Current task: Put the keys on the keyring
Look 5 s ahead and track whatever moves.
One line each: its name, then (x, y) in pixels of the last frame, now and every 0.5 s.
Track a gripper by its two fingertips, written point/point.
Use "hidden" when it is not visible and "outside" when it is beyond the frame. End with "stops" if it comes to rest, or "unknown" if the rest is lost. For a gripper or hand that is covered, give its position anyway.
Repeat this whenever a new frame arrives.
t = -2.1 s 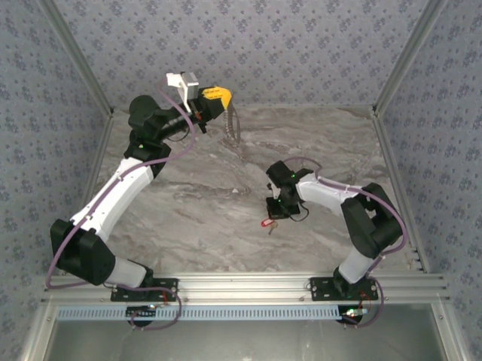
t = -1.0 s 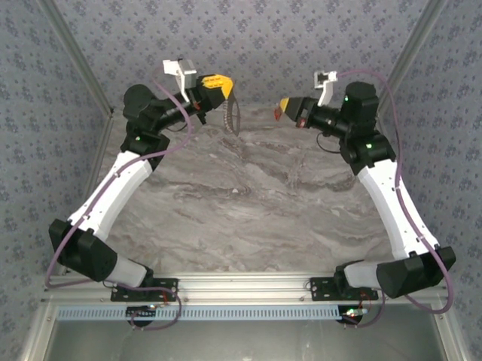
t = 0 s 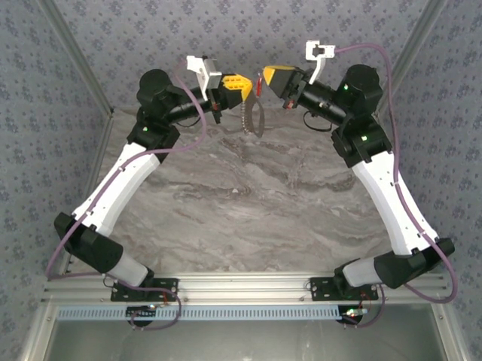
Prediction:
key with red tag: (259, 85) (259, 89) (260, 92) (255, 92) (255, 93) (258, 94) (253, 94) (252, 88) (248, 80) (245, 76) (244, 75)
keyring with large metal loop: (252, 112) (252, 112) (250, 112) (249, 111) (249, 110) (252, 110) (250, 107) (249, 101) (243, 93) (237, 89) (239, 89)
robot's left gripper: (250, 84)/(250, 84) (251, 85)/(251, 85) (250, 84)/(250, 84) (250, 83)/(250, 83) (249, 81)/(249, 81) (250, 81)/(250, 81) (249, 77)/(249, 77) (242, 68)/(242, 68) (243, 61)/(243, 61) (240, 59)/(240, 59) (239, 58)/(239, 58)
robot's right gripper: (266, 70)/(266, 70) (262, 78)/(262, 77) (265, 79)/(266, 78) (257, 80)/(257, 80) (259, 78)/(260, 77) (261, 81)/(262, 81) (266, 84)/(268, 84) (292, 51)/(293, 55) (255, 54)/(256, 57) (247, 57)/(248, 59) (245, 59)/(245, 59)

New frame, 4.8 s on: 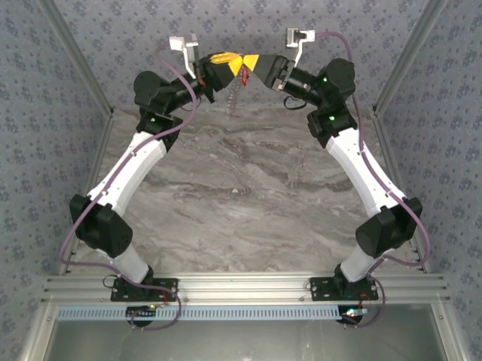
key with red tag: (245, 75) (244, 75) (249, 73) (256, 72) (253, 77) (251, 83) stops
keyring with large metal loop: (236, 89) (245, 89) (241, 88) (244, 87) (250, 89) (245, 94) (247, 95) (245, 97) (241, 101) (239, 100) (237, 99)
robot's left gripper: (240, 58)/(240, 58) (239, 57)/(239, 57) (239, 57)/(239, 57) (238, 57)/(242, 63) (224, 45)/(230, 53) (234, 53)/(237, 61) (233, 56)/(235, 62) (235, 63)/(237, 68) (244, 68)/(245, 71) (247, 68)/(247, 68) (250, 65)/(250, 65)
robot's right gripper: (245, 59)/(245, 59) (245, 58)/(245, 58) (245, 57)/(245, 57) (259, 55)/(259, 55) (255, 63)/(255, 64) (251, 67)/(251, 67) (248, 70)/(248, 70) (248, 70)/(248, 70) (248, 70)/(248, 70) (250, 69)/(250, 69) (260, 68)/(260, 70)

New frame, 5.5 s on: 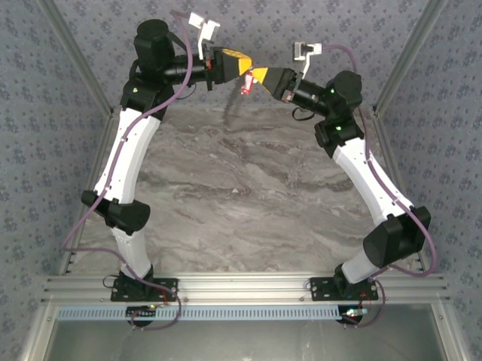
key with red tag: (248, 83) (252, 78) (255, 74) (249, 72) (241, 73) (237, 76) (239, 71) stops
keyring with large metal loop: (236, 97) (244, 94) (252, 91) (243, 87) (236, 85) stops
robot's left gripper: (250, 62)/(250, 62) (249, 57)/(249, 57) (244, 57)/(244, 57) (240, 50)/(240, 50) (240, 50)/(240, 50) (239, 52)/(239, 52) (238, 50)/(238, 50) stops
robot's right gripper: (253, 73)/(253, 73) (246, 73)/(246, 73) (268, 71)/(268, 74) (274, 49)/(272, 52) (242, 65)/(241, 68) (235, 73)/(235, 73) (250, 74)/(250, 78) (269, 52)/(268, 55) (249, 50)/(249, 53) (243, 46)/(242, 49) (240, 48)/(240, 48)

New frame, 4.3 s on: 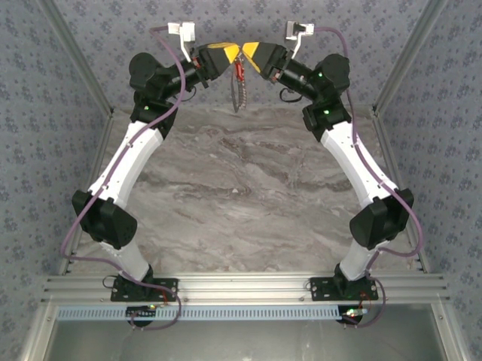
key with red tag: (240, 68) (239, 69) (238, 70) (247, 76) (255, 82) (252, 84) (250, 84) (248, 84) (247, 84) (249, 75) (248, 74)
keyring with large metal loop: (239, 83) (237, 83) (235, 83) (241, 88) (246, 94) (239, 99) (240, 99) (243, 99) (246, 98) (242, 89) (245, 84)
robot's left gripper: (236, 47)/(236, 47) (236, 47)/(236, 48) (235, 47)/(235, 47) (229, 50)/(232, 53) (230, 49)/(233, 54) (236, 58)/(238, 63) (240, 61)/(241, 66) (243, 65)/(243, 66) (244, 64)/(244, 64) (244, 56)/(244, 56) (243, 54)/(243, 54)
robot's right gripper: (245, 46)/(244, 49) (240, 48)/(240, 49) (240, 48)/(240, 48) (256, 53)/(256, 53) (256, 64)/(256, 64) (250, 66)/(250, 66) (247, 65)/(247, 65) (246, 65)/(246, 65) (248, 63)/(249, 63) (271, 65)/(272, 68) (252, 80)/(257, 81)

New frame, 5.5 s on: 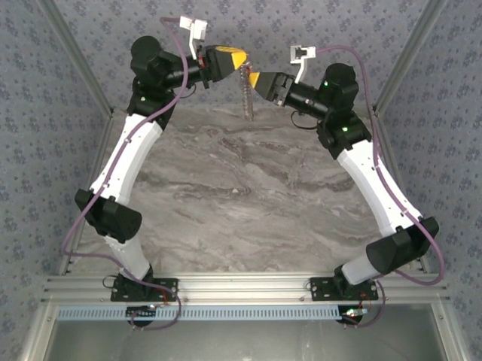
key with red tag: (249, 74) (246, 76) (244, 77) (248, 74) (252, 71) (251, 71) (248, 68) (250, 68) (248, 70) (251, 80) (255, 90)
keyring with large metal loop: (247, 90) (243, 90) (239, 89) (244, 88) (251, 86) (254, 84) (247, 81) (244, 78) (241, 81) (242, 90) (244, 99)
robot's left gripper: (244, 55)/(244, 55) (244, 57)/(244, 57) (244, 56)/(244, 56) (243, 53)/(243, 53) (243, 52)/(243, 52) (242, 46)/(242, 46) (242, 45)/(242, 45) (242, 45)/(242, 45) (241, 44)/(241, 45) (235, 52)/(237, 55) (239, 58)/(241, 62)
robot's right gripper: (250, 76)/(257, 77) (244, 77)/(247, 77) (244, 79)/(244, 79) (233, 77)/(234, 77) (256, 76)/(258, 78) (290, 48)/(290, 51) (256, 43)/(256, 46) (248, 45)/(248, 47) (248, 46)/(248, 46) (257, 61)/(257, 61) (255, 69)/(255, 69)

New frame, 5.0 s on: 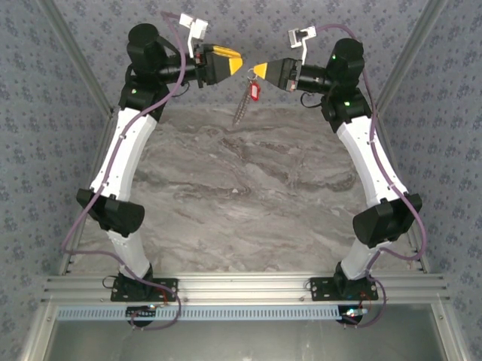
key with red tag: (255, 90) (253, 89) (255, 89) (255, 89) (256, 89) (257, 88) (256, 84) (252, 82) (252, 75) stops
keyring with large metal loop: (244, 99) (249, 101) (256, 102) (254, 99) (248, 100) (252, 100) (255, 94) (250, 90) (250, 87) (250, 84) (249, 82)
robot's left gripper: (239, 57)/(241, 61) (246, 65)/(247, 68) (249, 66)/(250, 68) (252, 70)/(253, 72) (253, 70)/(253, 72) (253, 70)/(253, 70) (254, 64)/(254, 64) (254, 59)/(254, 59) (252, 55)/(252, 55) (249, 50)/(249, 50) (249, 49)/(249, 50)
robot's right gripper: (255, 69)/(255, 69) (254, 69)/(254, 69) (254, 68)/(254, 68) (254, 67)/(254, 67) (254, 68)/(254, 68) (256, 68)/(256, 68) (266, 67)/(265, 69) (256, 76)/(257, 77) (254, 82)/(254, 82) (255, 84)/(257, 85) (263, 84)/(272, 83)

